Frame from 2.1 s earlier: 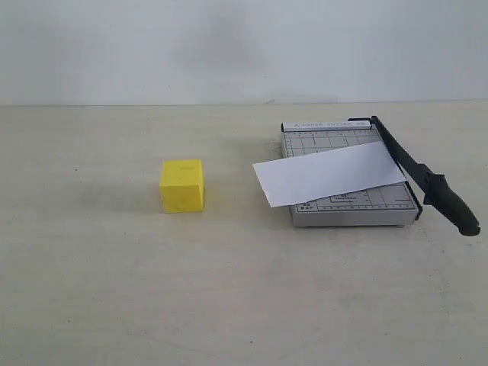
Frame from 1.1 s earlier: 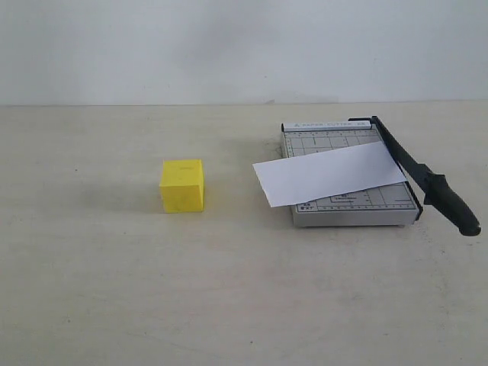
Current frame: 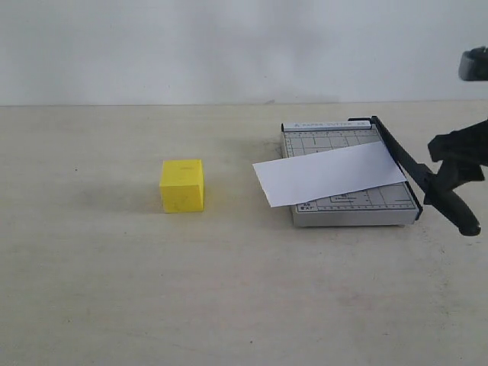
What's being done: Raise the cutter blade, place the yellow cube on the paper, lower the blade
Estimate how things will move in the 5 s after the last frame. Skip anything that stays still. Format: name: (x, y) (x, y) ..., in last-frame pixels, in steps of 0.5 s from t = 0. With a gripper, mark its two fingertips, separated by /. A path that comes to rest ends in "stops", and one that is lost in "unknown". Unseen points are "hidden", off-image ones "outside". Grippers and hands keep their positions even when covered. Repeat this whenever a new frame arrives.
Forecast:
black cutter blade with handle: (430, 182) (430, 182) (430, 180) (433, 169) (435, 150) stops
robot's right gripper: (467, 168)/outside (456, 201)/outside (466, 195)/(483, 196) (471, 163)/outside (452, 105)/outside outside outside outside outside outside outside

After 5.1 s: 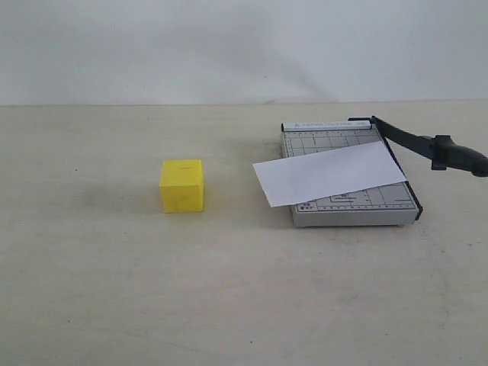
white paper sheet: (329, 174) (329, 174) (329, 174) (329, 174) (329, 174) (329, 174) (346, 176) (358, 178) stops
robot's left gripper: outside outside (168, 73)/(170, 75) (292, 148)/(294, 150) (314, 155)/(316, 156) (322, 170)/(324, 172) (337, 177)/(339, 179) (354, 183)/(356, 185) (357, 181)/(359, 183) (352, 170)/(364, 183) (349, 113)/(383, 135)

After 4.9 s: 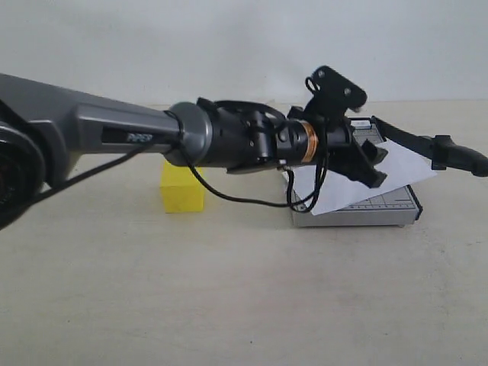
yellow cube: (181, 185) (181, 185) (181, 185) (181, 185) (181, 185) (181, 185) (208, 166) (235, 147) (324, 148) (337, 164) (344, 168)
robot's left gripper: (352, 132)/(384, 155) (264, 106)/(303, 126) (169, 144)/(212, 142) (149, 164)/(200, 161) (166, 169)/(217, 166) (166, 178)/(217, 179) (173, 179)/(212, 180) (226, 124)/(264, 144) (320, 112)/(358, 139) (329, 143)/(365, 168) (335, 147)/(370, 172)

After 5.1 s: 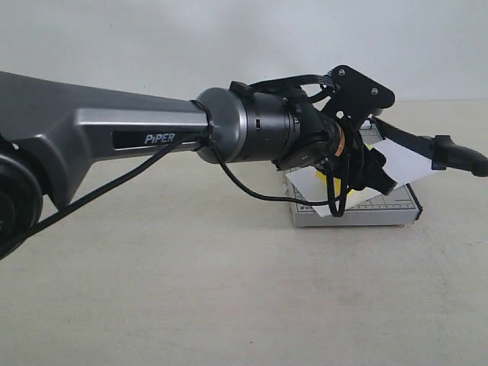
robot's left gripper: (337, 146)/(373, 171) (340, 145)/(377, 170) (340, 127)/(385, 155) (334, 71)/(366, 84) (313, 67)/(324, 71) (243, 109)/(254, 115) (123, 187)/(132, 196) (42, 304)/(46, 319) outside outside outside

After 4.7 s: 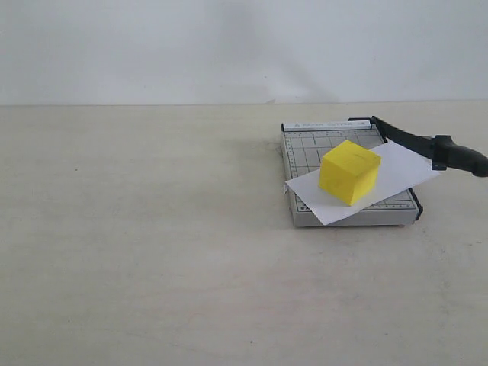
black cutter blade with handle: (435, 150) (435, 150) (435, 150) (435, 150) (435, 150) (435, 150) (435, 150) (434, 159) (429, 188) (428, 197) (428, 201)
white paper sheet: (361, 182) (361, 182) (361, 182) (361, 182) (361, 182) (361, 182) (361, 182) (361, 182) (359, 183) (353, 184) (351, 184)
small white paper offcut: hidden hidden hidden hidden hidden hidden hidden hidden (421, 166) (456, 186) (470, 194)
robot's right gripper: outside outside outside outside outside (483, 132)/outside (478, 148)/outside (483, 168)/outside (477, 215)/outside (468, 237)/outside (464, 175)/outside

